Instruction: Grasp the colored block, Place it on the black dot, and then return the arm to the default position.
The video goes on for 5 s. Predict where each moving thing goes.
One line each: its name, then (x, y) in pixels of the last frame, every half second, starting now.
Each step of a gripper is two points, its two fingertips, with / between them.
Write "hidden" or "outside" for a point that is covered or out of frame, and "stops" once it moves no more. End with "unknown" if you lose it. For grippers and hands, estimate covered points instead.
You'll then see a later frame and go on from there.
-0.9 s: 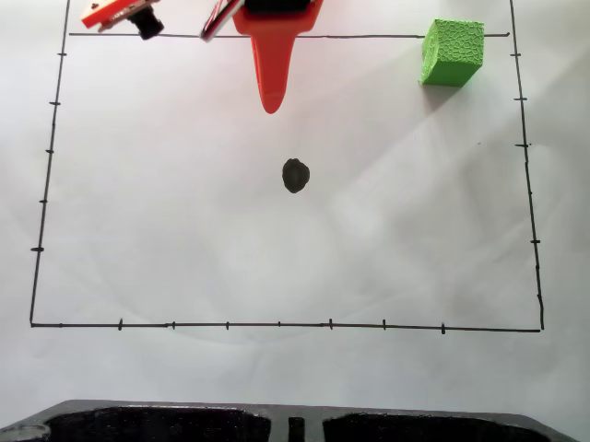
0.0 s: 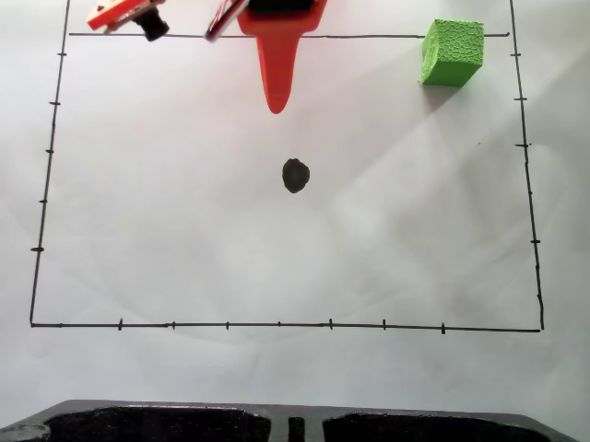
orange robot gripper: (277, 112)/(277, 106) (311, 73)/(310, 67) (345, 34)/(344, 28) (415, 36)/(412, 28) (442, 56)/(440, 15) (454, 76)/(451, 1) (450, 87)/(445, 3) (446, 98)/(439, 7) (440, 103)/(434, 15) (438, 91)/(433, 19) (436, 68)/(432, 23)

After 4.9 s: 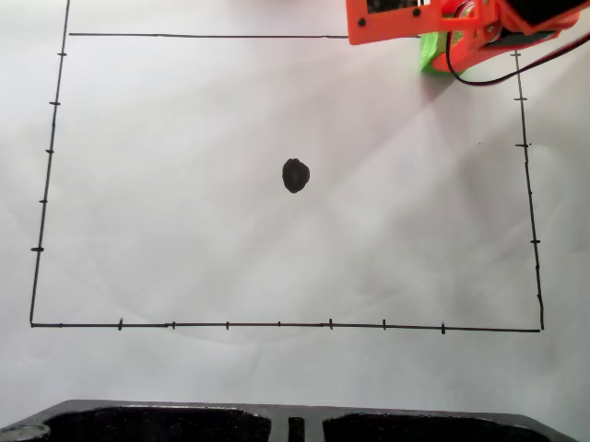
green foam block: (449, 42) (452, 50) (432, 72) (364, 115) (316, 146) (289, 166) (288, 173) (288, 177) stops
orange robot gripper: (435, 66)/(432, 21) (440, 75)/(431, 29) (425, 99)/(414, 52) (356, 143)/(347, 96) (311, 175)/(303, 127) (286, 196)/(279, 146) (288, 201)/(278, 153) (304, 224)/(277, 151) (318, 216)/(270, 129) (311, 154)/(258, 84) (251, 82)/(248, 76)

